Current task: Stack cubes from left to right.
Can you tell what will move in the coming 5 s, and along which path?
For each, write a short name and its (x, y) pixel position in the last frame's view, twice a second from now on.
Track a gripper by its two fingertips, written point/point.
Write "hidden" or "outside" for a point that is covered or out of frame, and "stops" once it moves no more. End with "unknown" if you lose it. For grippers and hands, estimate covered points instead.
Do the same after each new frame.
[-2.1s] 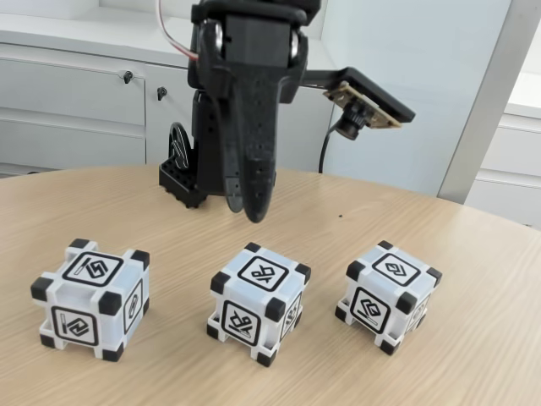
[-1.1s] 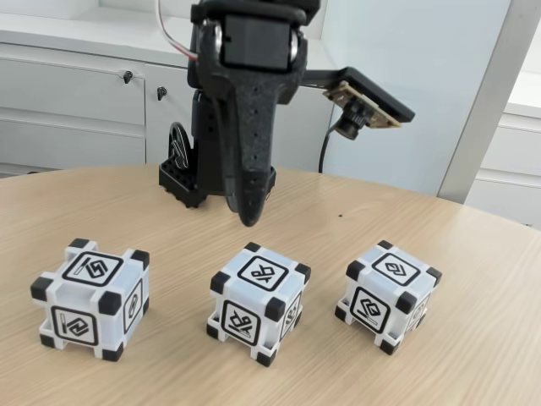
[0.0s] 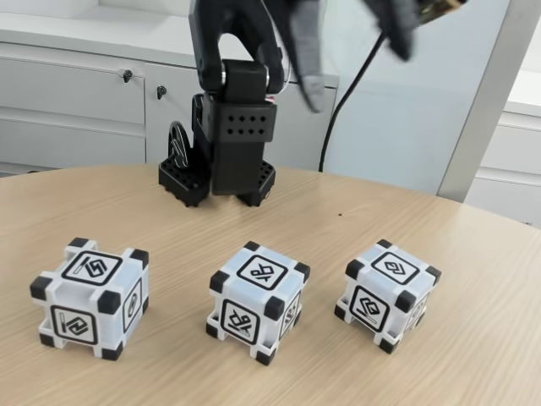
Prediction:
white cube with black corners and diamond symbol: (389, 295) (389, 295) (389, 295) (389, 295) (389, 295) (386, 292) (383, 288) (380, 285) (402, 194) (280, 120) (117, 128)
black robot gripper: (317, 110)/(405, 58) (318, 190)/(418, 228) (372, 200)/(524, 228) (365, 221)/(490, 279) (347, 243)/(470, 309) (349, 247)/(453, 307) (350, 251)/(437, 305) (351, 255)/(420, 304) (361, 165)/(450, 185) (260, 85)/(302, 97) (138, 84)/(102, 106)

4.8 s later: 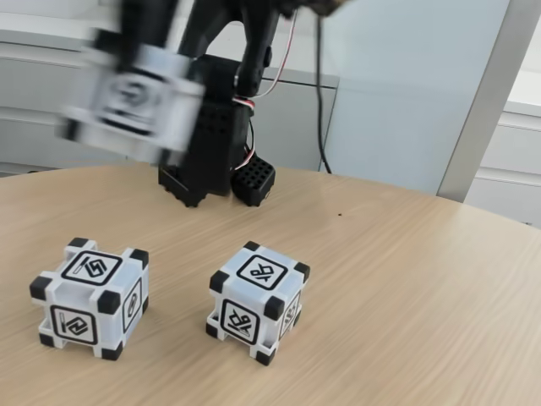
white cube with black corners and S-shaped symbol: (93, 298) (93, 298) (93, 298) (93, 298) (94, 298) (96, 300) (99, 303) (101, 307) stops
white cube with black corners and diamond symbol: (133, 101) (95, 167) (92, 201) (75, 223) (70, 235) (99, 243) (95, 244) (91, 245) stops
black robot gripper: (157, 58)/(123, 72) (110, 124)/(69, 157) (105, 154)/(61, 202) (91, 172)/(39, 227) (88, 181)/(34, 237) (111, 189)/(68, 245) (110, 187)/(51, 235) (110, 186)/(35, 224) (188, 150)/(207, 130) (268, 147)/(389, 133) (273, 176)/(406, 210)

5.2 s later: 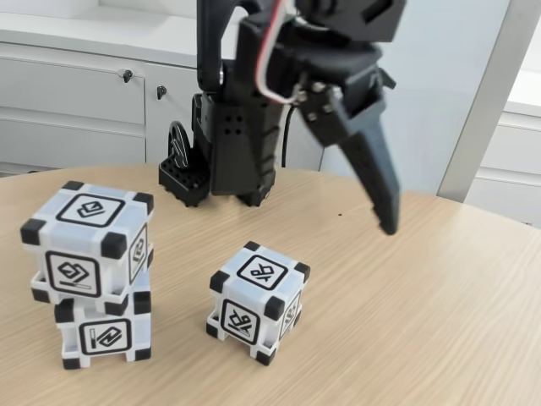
white cube with black corners and crossed symbol: (259, 302) (259, 302) (259, 302) (259, 302) (244, 296) (230, 291) (223, 272) (222, 246) (222, 200) (191, 92) (57, 47)
black robot gripper: (264, 186)/(390, 233) (235, 199)/(354, 257) (227, 220)/(344, 284) (225, 244)/(341, 310) (223, 244)/(314, 303) (221, 243)/(287, 296) (218, 230)/(280, 277) (216, 209)/(286, 251) (216, 165)/(295, 207) (208, 61)/(278, 92) (142, 83)/(140, 20)

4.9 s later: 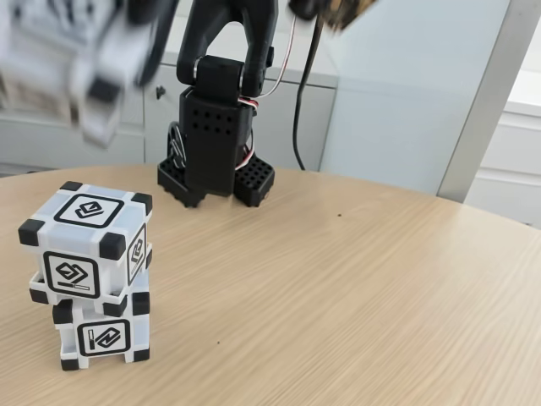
white cube with black corners and crossed symbol: (57, 47) hidden hidden (17, 157) (21, 155) (46, 138) (68, 156) (81, 150) (78, 155) (66, 178) (68, 178)
black robot gripper: (142, 83)/(140, 20) outside outside (101, 141)/(57, 174) (104, 140)/(74, 173) (114, 131)/(109, 154) (121, 145)/(125, 176) (126, 140)/(137, 167) (126, 141)/(137, 168) (128, 143)/(139, 172) outside

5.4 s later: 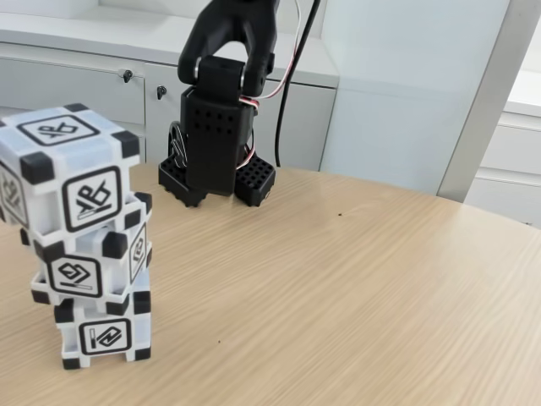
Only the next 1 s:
black robot gripper: outside (242, 41)/(256, 58) (253, 225)/(262, 222)

